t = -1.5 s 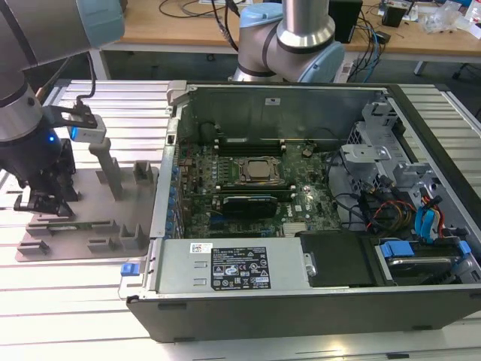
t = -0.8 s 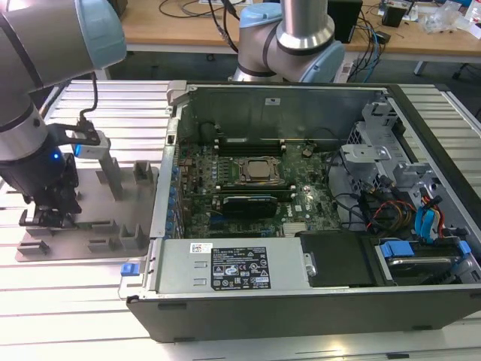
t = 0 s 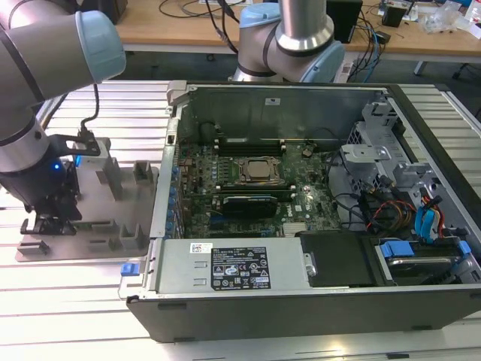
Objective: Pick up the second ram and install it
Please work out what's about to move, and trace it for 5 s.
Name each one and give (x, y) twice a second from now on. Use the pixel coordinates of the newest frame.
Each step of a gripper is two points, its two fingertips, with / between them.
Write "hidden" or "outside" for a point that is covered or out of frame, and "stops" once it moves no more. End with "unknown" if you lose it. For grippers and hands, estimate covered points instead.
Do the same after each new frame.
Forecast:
green RAM stick: (71, 226) (70, 227) (70, 227) (70, 228) (69, 227) (67, 224) (65, 222) (63, 219) (59, 214) (57, 211) (52, 205)
gripper: (64, 228)/(59, 241) (65, 229)/(60, 243) (63, 234)/(62, 238) (63, 235)/(62, 237) (63, 235)/(62, 237) (63, 235)/(62, 237) (60, 231)/(60, 232) (57, 225)/(56, 227) (54, 220)/(54, 222) (52, 216)/(51, 218) (50, 212)/(49, 214)

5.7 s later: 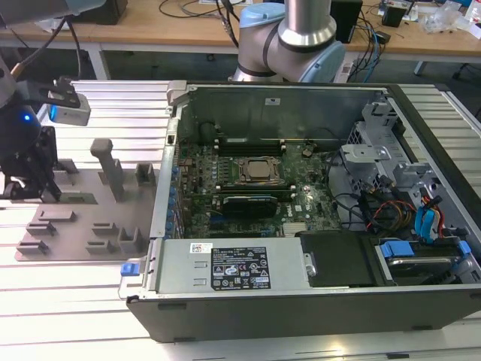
green RAM stick: (48, 198) (44, 190) (40, 183) (37, 176) (34, 167) (32, 158) (29, 149) (26, 139) (24, 132) (23, 124) (20, 112)
gripper: (44, 202)/(43, 204) (41, 196)/(40, 198) (36, 187)/(35, 189) (31, 178)/(30, 180) (25, 168)/(24, 170) (21, 160)/(20, 162) (16, 151)/(15, 152) (11, 143)/(10, 144) (5, 130)/(3, 132) (1, 123)/outside outside

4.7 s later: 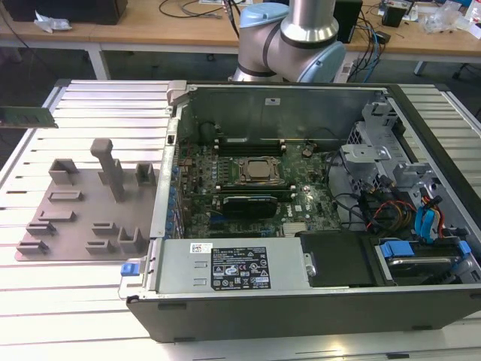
green RAM stick: (21, 117) (20, 108) (17, 96) (15, 84) (13, 75) (11, 66) (9, 57) (10, 52) (17, 52) (32, 54) (59, 56)
gripper: outside outside outside outside outside outside outside outside outside (17, 51)/(15, 52) (64, 53)/(62, 55)

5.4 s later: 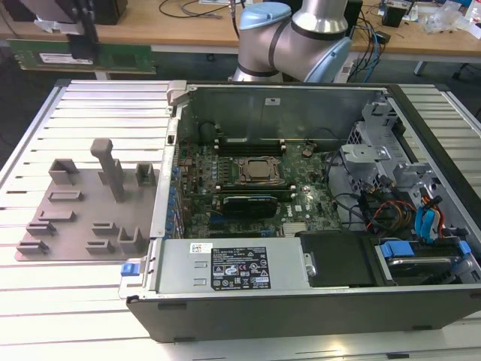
green RAM stick: (83, 56) (129, 60) (164, 63) (204, 71) (239, 81) (245, 87) (251, 94) (254, 102) (257, 109) (266, 111) (270, 112)
gripper: (101, 55)/(100, 56) (138, 58)/(138, 59) (177, 61)/(177, 62) (217, 67)/(217, 68) (246, 81)/(246, 83) (251, 87)/(251, 89) (253, 93)/(253, 95) (256, 102)/(256, 103) (259, 111)/(259, 113) (268, 113)/(268, 115) (274, 113)/(274, 115)

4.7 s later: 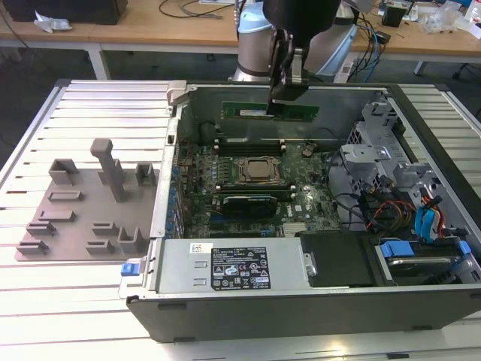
green RAM stick: (269, 112) (270, 113) (271, 113) (272, 114) (273, 114) (273, 118) (272, 123) (272, 127) (271, 131) stops
gripper: (271, 113)/(271, 115) (276, 113)/(276, 115) (276, 113)/(276, 115) (276, 113)/(276, 115) (276, 114)/(276, 116) (275, 120)/(275, 121) (274, 125)/(274, 127) (273, 129)/(273, 131) (273, 132)/(273, 134) stops

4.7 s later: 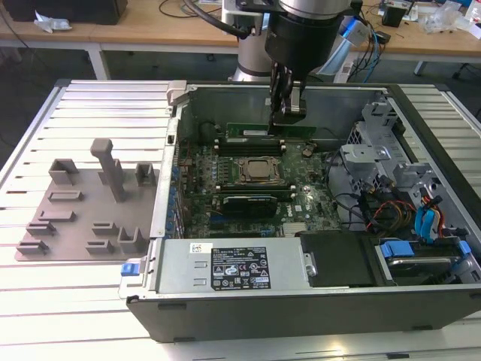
gripper: (272, 134)/(272, 136) (271, 135)/(271, 136) (270, 132)/(270, 133) (269, 131)/(269, 132) (268, 133)/(268, 134) (267, 135)/(268, 137) (267, 137)/(267, 138) (266, 138)/(266, 139) stops

